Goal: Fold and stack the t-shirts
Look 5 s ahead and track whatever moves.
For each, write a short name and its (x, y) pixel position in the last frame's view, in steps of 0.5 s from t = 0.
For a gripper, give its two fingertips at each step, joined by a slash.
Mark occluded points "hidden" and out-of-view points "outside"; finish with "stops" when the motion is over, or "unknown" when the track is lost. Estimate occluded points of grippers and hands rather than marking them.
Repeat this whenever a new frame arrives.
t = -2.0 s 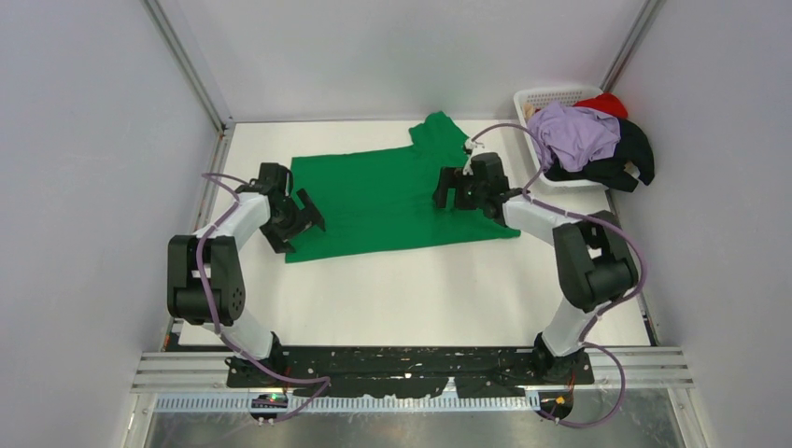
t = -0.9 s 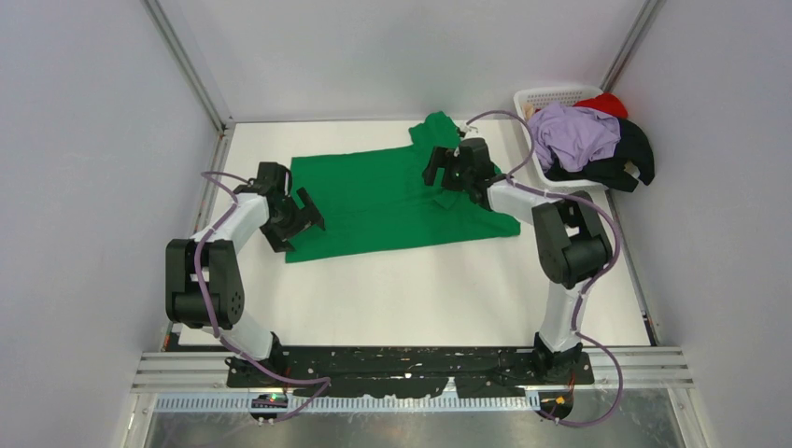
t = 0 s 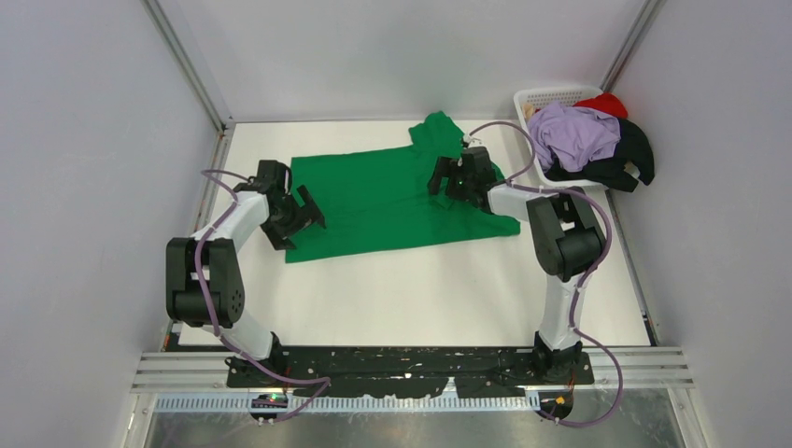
green t-shirt: (400, 198) (400, 198) (400, 198) (400, 198) (400, 198) (400, 198) (400, 198) (401, 200) (415, 236) (422, 259) (423, 262)
robot's left gripper: (295, 246)/(323, 226) (296, 246)/(324, 226) (296, 245)/(324, 226) (299, 244)/(328, 225) (300, 244)/(328, 225) (300, 244)/(328, 225) (310, 229)/(339, 212) (336, 236)/(365, 222) (339, 271)/(369, 260) (347, 304)/(379, 296) (347, 292)/(380, 284)
robot's right gripper: (427, 187)/(455, 192) (413, 175)/(437, 181) (399, 150)/(422, 156) (423, 159)/(452, 163) (420, 192)/(447, 195) (399, 183)/(425, 185) (407, 176)/(434, 178) (446, 202)/(475, 205) (465, 255)/(498, 258) (480, 278)/(514, 282) (484, 267)/(518, 271)

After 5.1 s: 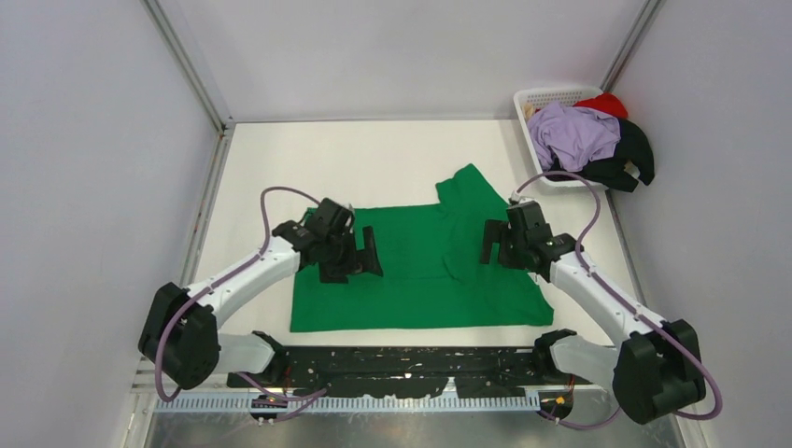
robot's left gripper: (347, 279)/(380, 271) (309, 202)/(336, 183) (309, 205)/(335, 187) (318, 213)/(339, 198) (315, 216)/(332, 207) (321, 224)/(334, 217) (327, 230)/(334, 227) (328, 223)/(329, 223) (323, 217)/(325, 217) (316, 219)/(324, 216) (312, 233)/(322, 224)
robot's right gripper: (482, 257)/(517, 261) (476, 223)/(509, 228) stops

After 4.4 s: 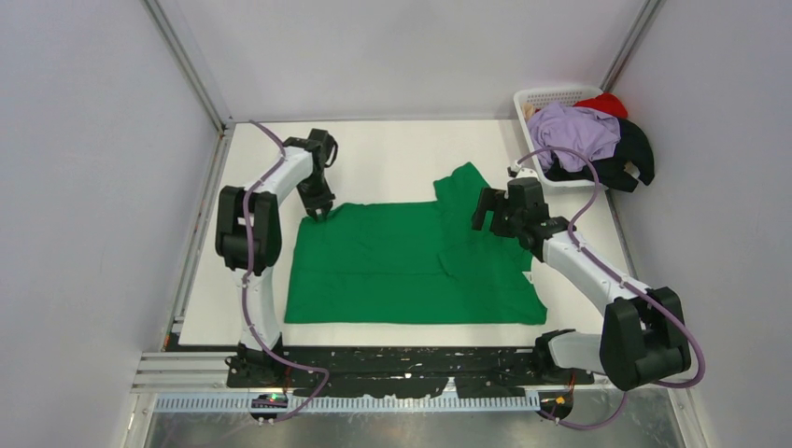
robot's right gripper: (474, 220)/(506, 225) (473, 220)/(506, 225) (469, 223)/(501, 227) (469, 223)/(501, 227) (471, 222)/(503, 225) (471, 220)/(503, 223) (470, 188)/(503, 192) (451, 154)/(478, 156) (459, 166)/(473, 166) (471, 172)/(473, 172) (475, 184)/(477, 184)

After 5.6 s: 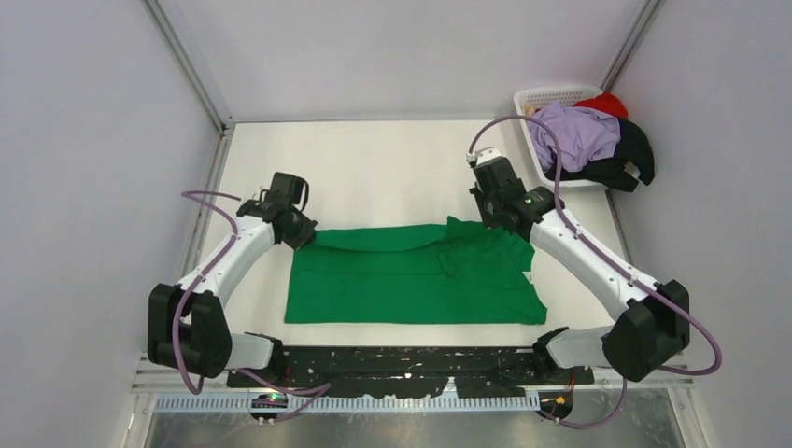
green t-shirt: (417, 275) (416, 280) (416, 281) (416, 281) (415, 264) (414, 235) stops
robot's left gripper: (310, 238)/(311, 238) (303, 246)/(303, 245) (286, 283)/(311, 261) (310, 257)/(340, 236) (327, 279)/(357, 262) (385, 285)/(413, 268) (402, 299)/(434, 288) (346, 297)/(379, 295) (358, 322)/(372, 322) (366, 324)/(367, 324) (374, 322)/(374, 322)
robot's right gripper: (492, 213)/(494, 213) (505, 236)/(506, 236) (468, 286)/(488, 272) (454, 261)/(487, 254) (458, 247)/(486, 261) (420, 157)/(443, 170) (397, 136)/(418, 148) (423, 173)/(456, 169) (435, 312)/(458, 296) (434, 331)/(444, 322) (438, 324)/(439, 324)

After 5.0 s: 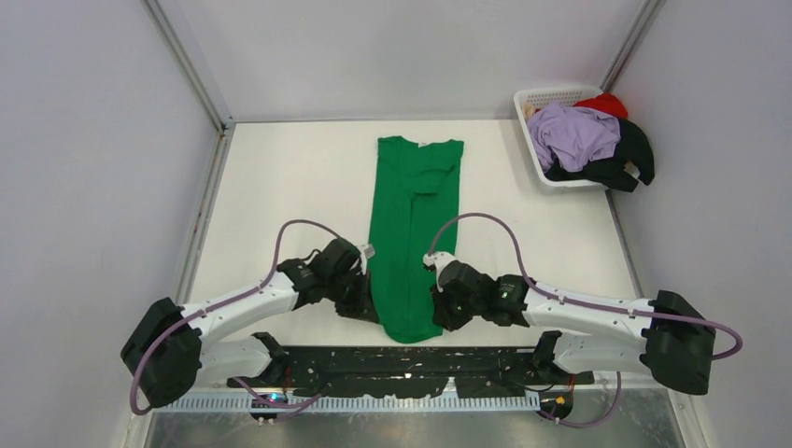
green t-shirt: (415, 236) (415, 216) (415, 201) (416, 199) (416, 199) (416, 199) (417, 202) (418, 208) (411, 239) (412, 228) (411, 228)
robot's left gripper: (376, 318)/(376, 318) (384, 243)/(384, 242) (385, 203)/(386, 202) (383, 203)/(384, 203) (355, 191)/(384, 178) (346, 256)/(372, 245) (366, 256)/(380, 250) (372, 257)/(372, 257) (356, 273)/(357, 272) (366, 220)/(367, 220) (374, 195)/(375, 194)
robot's right gripper: (437, 320)/(438, 319) (434, 246)/(435, 246) (438, 210)/(440, 210) (445, 205)/(447, 205) (444, 181)/(474, 189) (443, 250)/(470, 254) (444, 255)/(453, 257) (444, 264)/(445, 264) (439, 287)/(440, 286) (450, 244)/(451, 244) (451, 218)/(453, 219)

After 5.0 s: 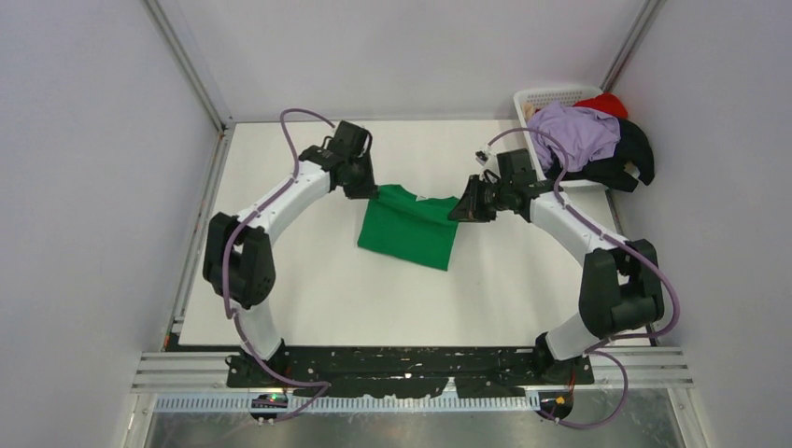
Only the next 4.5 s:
green t-shirt: (411, 228) (412, 222) (412, 223) (412, 223) (415, 230) (405, 224) (396, 218) (380, 208) (333, 180) (304, 166)
robot's left gripper: (374, 195)/(375, 195) (374, 186)/(385, 184) (373, 196)/(403, 189) (392, 197)/(418, 186) (382, 217)/(410, 205) (365, 208)/(395, 200) (373, 231)/(377, 230) (347, 190)/(348, 190) (291, 164)/(292, 164) (256, 143)/(257, 143)
robot's right gripper: (451, 218)/(453, 218) (452, 203)/(458, 204) (439, 179)/(461, 187) (426, 190)/(447, 202) (422, 194)/(444, 205) (445, 165)/(470, 174) (462, 192)/(490, 201) (479, 185)/(509, 194) (503, 184)/(536, 193) (510, 187)/(544, 197)

